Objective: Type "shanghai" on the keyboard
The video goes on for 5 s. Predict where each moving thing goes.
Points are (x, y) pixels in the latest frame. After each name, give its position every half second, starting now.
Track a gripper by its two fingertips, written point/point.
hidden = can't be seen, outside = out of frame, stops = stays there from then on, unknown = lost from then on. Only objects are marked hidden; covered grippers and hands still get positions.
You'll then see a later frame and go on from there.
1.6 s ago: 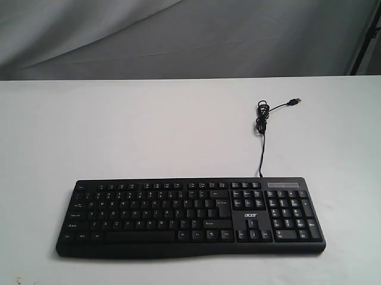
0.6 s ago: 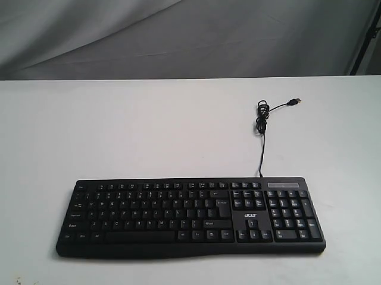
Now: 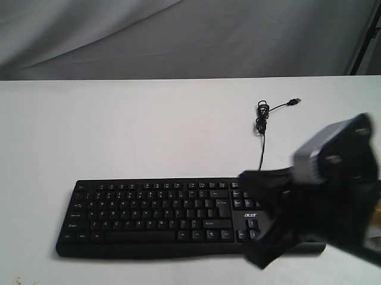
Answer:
robot's right gripper: (238, 179)/(238, 179) (133, 199)/(133, 199) (106, 187)/(106, 187) (87, 212)/(87, 212) (92, 210)/(92, 210) (94, 210)/(94, 210) (95, 213)/(95, 213) (134, 199)/(134, 199) (139, 204)/(139, 204) (143, 214)/(143, 214) (143, 213)/(143, 213)

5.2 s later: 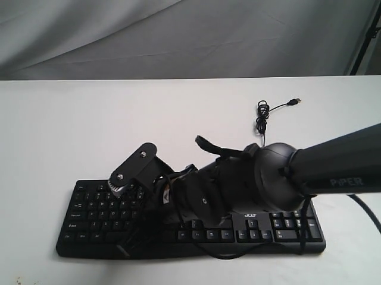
robot's right gripper: (141, 212)/(141, 212) (82, 209)/(82, 209) (85, 217)/(85, 217) (119, 208)/(119, 208) (148, 216)/(148, 216) (150, 221)/(150, 221) (149, 221)/(149, 221) (149, 220)/(149, 220) (149, 220)/(149, 220) (148, 220)/(148, 220) (135, 209)/(135, 209)

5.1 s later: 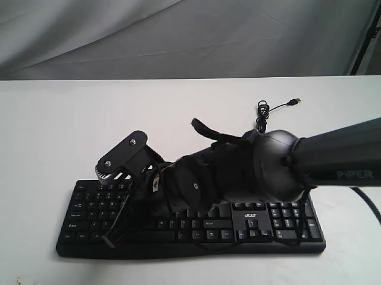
robot's right gripper: (129, 205)/(129, 205) (132, 214)/(132, 214) (131, 212)/(131, 212) (138, 212)/(138, 212) (141, 209)/(141, 209) (119, 201)/(119, 201) (84, 210)/(84, 210) (84, 210)/(84, 210) (82, 205)/(82, 205) (164, 194)/(164, 194) (169, 197)/(169, 197)

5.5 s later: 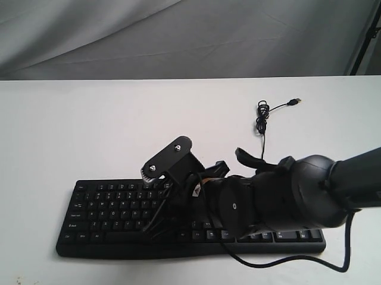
robot's right gripper: (166, 196)/(166, 196) (160, 200)/(160, 200) (162, 201)/(162, 201) (162, 203)/(162, 203) (163, 200)/(163, 200) (164, 207)/(164, 207) (237, 266)/(237, 266) (294, 283)/(294, 283) (357, 241)/(357, 241) (369, 237)/(369, 237) (368, 237)/(368, 237)

